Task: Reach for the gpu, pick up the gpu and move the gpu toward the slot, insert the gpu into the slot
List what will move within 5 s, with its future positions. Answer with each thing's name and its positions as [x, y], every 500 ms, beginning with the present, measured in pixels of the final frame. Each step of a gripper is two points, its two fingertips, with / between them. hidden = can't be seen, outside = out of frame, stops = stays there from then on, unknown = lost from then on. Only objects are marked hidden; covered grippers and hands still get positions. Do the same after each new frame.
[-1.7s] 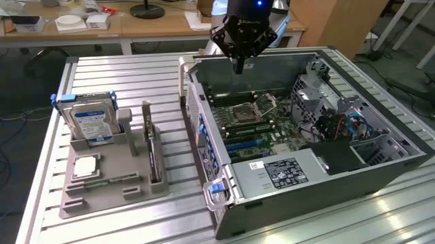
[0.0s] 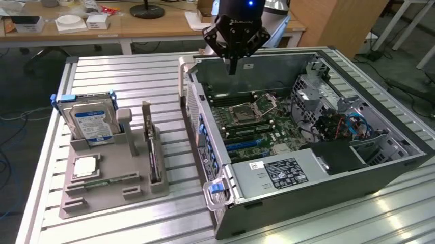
gripper: [230, 74]/[230, 74] [226, 74]/[226, 74] [223, 75]/[223, 75] [219, 75]/[219, 75] [216, 75]/[216, 75] [213, 76]/[212, 76] [209, 76]/[209, 76] [206, 76]/[206, 76] [203, 76]/[203, 76] [200, 77]/[200, 77] [197, 77]/[197, 77]

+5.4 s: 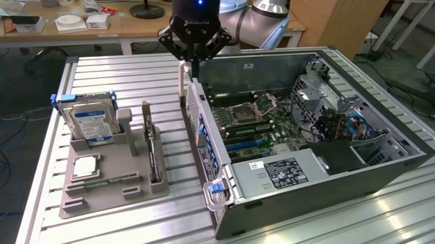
gripper: [194, 77]/[194, 77] [191, 78]/[191, 78] [187, 78]/[187, 78] [184, 78]/[184, 78] [181, 78]/[181, 78] [178, 79]/[178, 79] [175, 79]/[175, 79] [172, 79]/[172, 79] [169, 80]/[169, 80] [166, 80]/[166, 80] [163, 80]/[163, 80]

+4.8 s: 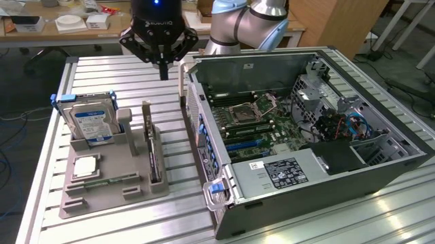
gripper: [164, 80]/[164, 80] [161, 80]/[161, 80] [158, 81]/[158, 81] [155, 81]/[155, 81] [151, 81]/[151, 81] [149, 82]/[148, 82] stops

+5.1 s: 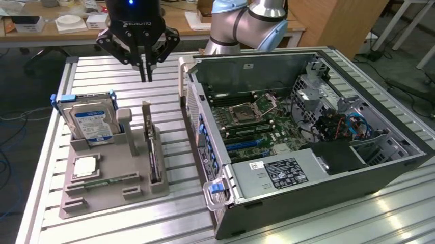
gripper: [148, 82]/[146, 82] [154, 81]/[140, 82] [159, 80]/[135, 82] [158, 80]/[135, 82] [158, 80]/[135, 83] [158, 81]/[135, 83] [158, 81]/[135, 83] [159, 81]/[135, 84] [159, 83]/[135, 86] stops

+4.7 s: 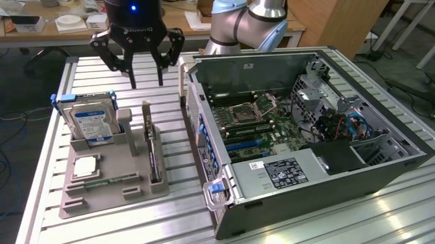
gripper: [159, 86]/[136, 88] [160, 87]/[136, 90] [160, 89]/[136, 92] [160, 90]/[136, 93] [160, 91]/[136, 94] [160, 93]/[136, 95] [161, 94]/[136, 96] [161, 95]/[137, 98] [161, 97]/[137, 100] stops

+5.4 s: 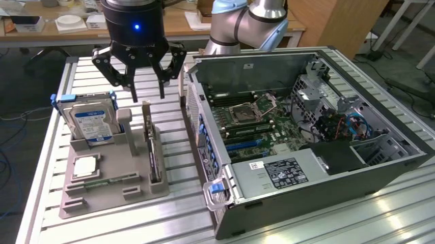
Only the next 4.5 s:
gripper: [161, 98]/[137, 102] [159, 99]/[135, 102] [158, 100]/[134, 103] [158, 100]/[135, 104] [158, 102]/[135, 106] [159, 105]/[135, 108] [159, 108]/[136, 111] [160, 110]/[136, 114] [160, 113]/[137, 116] [160, 114]/[137, 118]

